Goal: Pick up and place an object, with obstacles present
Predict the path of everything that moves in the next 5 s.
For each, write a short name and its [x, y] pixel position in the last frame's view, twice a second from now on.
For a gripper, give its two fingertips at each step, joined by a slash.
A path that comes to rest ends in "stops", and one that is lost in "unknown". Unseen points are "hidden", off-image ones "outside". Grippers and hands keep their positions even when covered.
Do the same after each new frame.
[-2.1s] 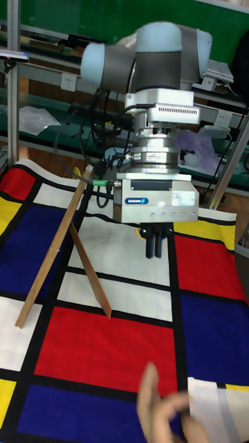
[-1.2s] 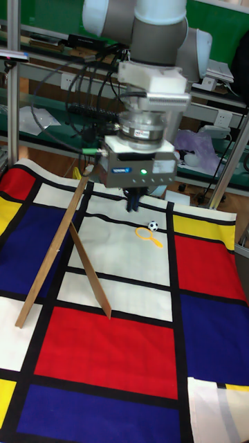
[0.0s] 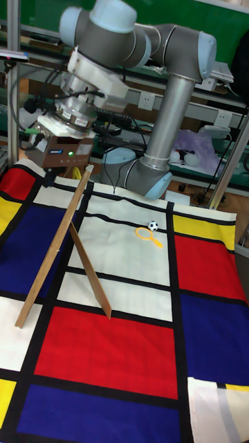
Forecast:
black two-finger gripper: [45, 186]/[50, 186] [37, 192]/[40, 190] [33, 187]/[36, 185] [28, 182]/[32, 181] [29, 183]/[33, 182] [32, 189]/[37, 188] [27, 197]/[32, 196] [9, 209]/[15, 208] [4, 219]/[10, 218] [7, 224]/[13, 223] [9, 228]/[15, 227]

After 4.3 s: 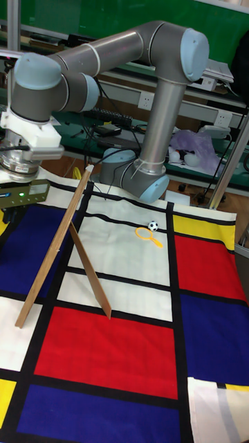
black two-finger gripper: [6, 223]/[12, 222] [8, 226]/[15, 225] [10, 230]/[17, 228] [0, 237]/[7, 235] [0, 241]/[7, 239] [0, 245]/[8, 243] [0, 250]/[9, 247] [0, 255]/[5, 252] [0, 256]/[4, 254] [0, 258]/[3, 256] [0, 259]/[2, 257]

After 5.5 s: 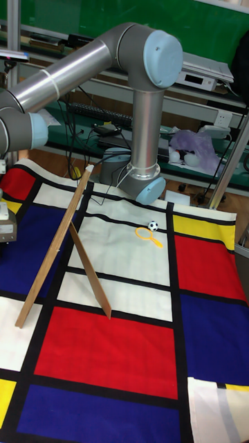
wooden cube: hidden hidden hidden hidden [3, 233] [14, 221] [11, 219] [8, 218] [8, 214] [14, 206] [24, 194]
black two-finger gripper: [0, 260]/[0, 258] [0, 259]/[0, 257] [0, 258]/[0, 257] [0, 249]/[7, 247] [0, 239]/[15, 238] [0, 226]/[29, 225] [0, 225]/[26, 222] [0, 224]/[22, 219] [0, 221]/[21, 214] [3, 213]/[27, 204] [11, 200]/[37, 191]

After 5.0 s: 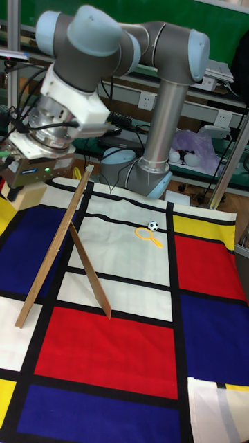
wooden cube: [24, 194] [27, 190] [29, 186] [56, 184] [100, 182] [127, 200] [146, 223] [147, 246] [147, 259] [148, 269] [145, 281]
black two-finger gripper: [11, 200]/[37, 191] [14, 197]/[39, 187] [17, 193]/[42, 183] [44, 191]/[69, 181] [87, 189]/[113, 180] [114, 207]/[141, 199] [133, 230]/[160, 223] [134, 252]/[161, 245] [134, 265]/[161, 258] [134, 275]/[162, 268] [138, 268]/[169, 261]

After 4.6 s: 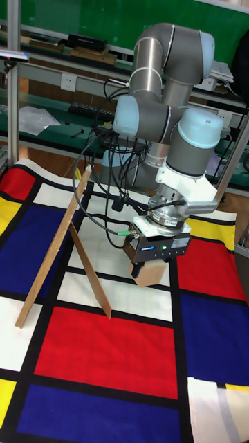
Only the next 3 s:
wooden cube: [148, 271] [144, 284] [141, 297] [140, 300] stops
black two-finger gripper: [134, 277]/[162, 270] [139, 266]/[171, 259] [144, 254]/[180, 248] [142, 253]/[174, 249] [138, 256]/[161, 254] [134, 259]/[148, 259] [133, 264]/[142, 264]

